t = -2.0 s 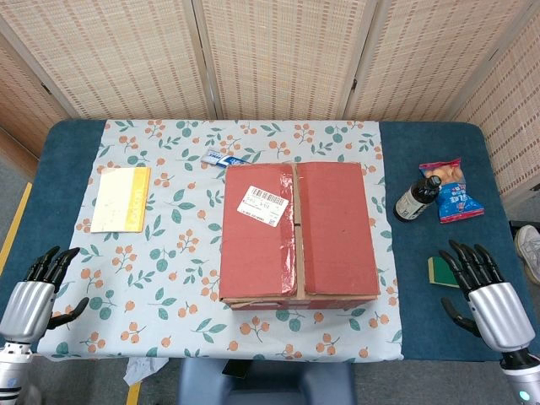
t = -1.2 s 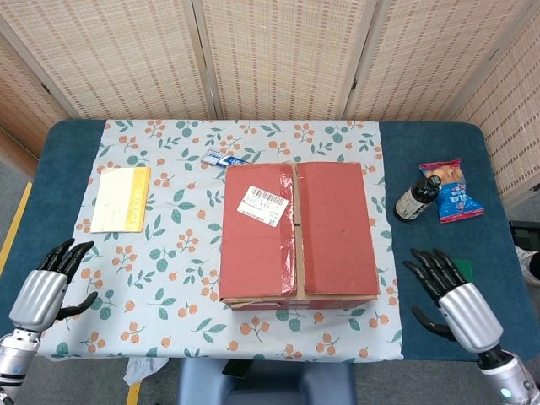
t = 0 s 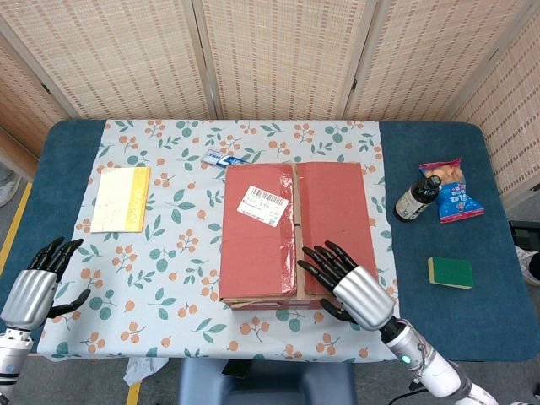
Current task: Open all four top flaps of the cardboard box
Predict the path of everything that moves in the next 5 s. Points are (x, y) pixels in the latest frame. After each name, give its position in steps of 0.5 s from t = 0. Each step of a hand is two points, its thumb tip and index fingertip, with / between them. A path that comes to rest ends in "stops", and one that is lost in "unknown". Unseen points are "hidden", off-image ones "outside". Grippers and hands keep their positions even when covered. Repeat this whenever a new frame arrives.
red cardboard box: (299, 235) (299, 235) (299, 235) (299, 235) (310, 233) (333, 233) stops
left robot hand: (89, 290)/(83, 240) (86, 289)/(79, 240) (85, 290)/(78, 240) (85, 291)/(78, 240) (90, 293)/(85, 242) (104, 296)/(102, 245) (145, 298)/(152, 247) (182, 303)/(195, 251) (204, 302)/(220, 250) (229, 297)/(245, 246) (237, 299)/(256, 249)
right robot hand: (321, 300)/(298, 262) (305, 294)/(280, 256) (298, 289)/(273, 251) (322, 281)/(304, 239) (385, 280)/(384, 235) (449, 288)/(463, 243) (436, 283)/(443, 237) (427, 287)/(429, 240) (434, 282)/(440, 235) (454, 273)/(469, 225) (455, 270)/(470, 222)

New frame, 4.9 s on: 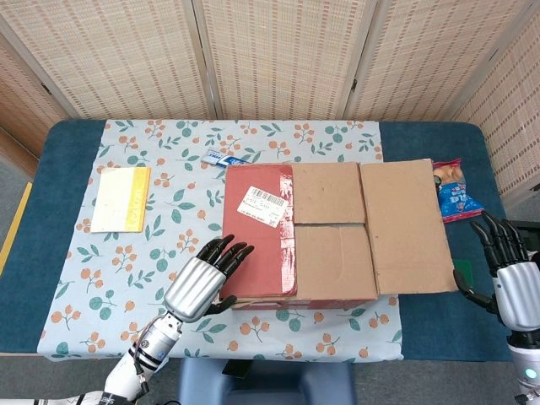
red cardboard box: (333, 233) (333, 233) (333, 233) (333, 232) (333, 232) (333, 231) (333, 231) (333, 231) (326, 230) (316, 232) (315, 233)
left robot hand: (235, 298)/(253, 247) (245, 302)/(267, 255) (251, 300)/(271, 251) (253, 296)/(272, 247) (254, 292)/(273, 244) (252, 288)/(270, 240) (246, 284)/(264, 234) (239, 279)/(255, 228) (222, 267)/(234, 215) (188, 257)/(191, 204) (150, 262)/(145, 210)
right robot hand: (455, 270)/(470, 222) (456, 270)/(472, 221) (455, 270)/(470, 222) (454, 270)/(469, 222) (454, 270)/(469, 222) (453, 270)/(468, 222) (453, 270)/(468, 222) (452, 271)/(466, 223) (451, 271)/(465, 223) (450, 271)/(463, 223) (432, 267)/(438, 219)

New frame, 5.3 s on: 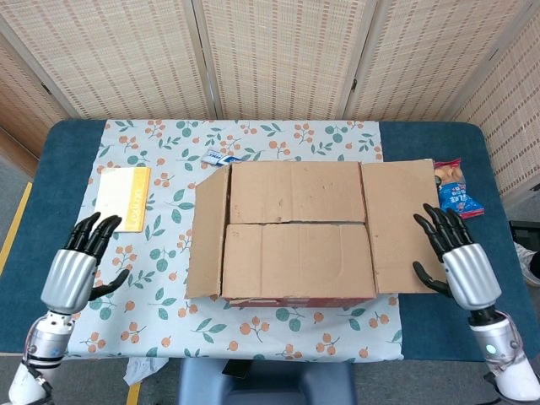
red cardboard box: (319, 234) (318, 234) (318, 234) (318, 234) (317, 230) (316, 220) (316, 221) (318, 234) stops
left robot hand: (128, 271)/(121, 219) (103, 275)/(94, 224) (88, 275)/(76, 225) (80, 272)/(66, 222) (73, 268)/(57, 218) (68, 264)/(51, 214) (66, 262)/(47, 212) (66, 261)/(48, 212) (64, 261)/(45, 212) stops
right robot hand: (415, 263)/(414, 215) (373, 241)/(363, 195) (338, 224)/(323, 179) (327, 216)/(311, 163) (318, 176)/(309, 121) (323, 130)/(324, 78) (341, 132)/(343, 80) (341, 177)/(338, 131) (328, 204)/(326, 188) (321, 221)/(316, 205) (321, 231)/(314, 212)

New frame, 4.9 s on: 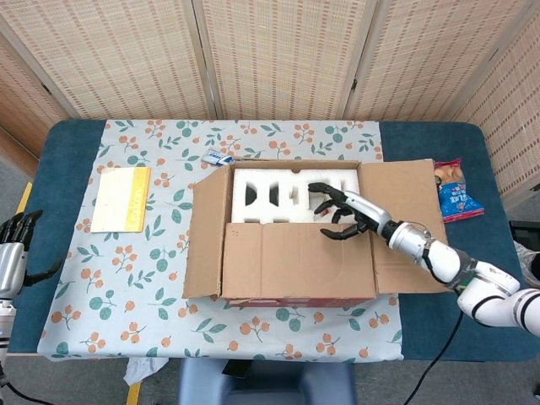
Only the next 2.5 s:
red cardboard box: (318, 234) (318, 234) (318, 234) (318, 238) (316, 249) (316, 247)
left robot hand: (62, 261)/(43, 211) (63, 261)/(44, 211) (65, 261)/(47, 212) (69, 261)/(52, 212) stops
right robot hand: (321, 230)/(315, 213) (326, 237)/(315, 209) (336, 254)/(321, 213) (346, 296)/(323, 243) (364, 311)/(335, 250) (372, 295)/(345, 239)

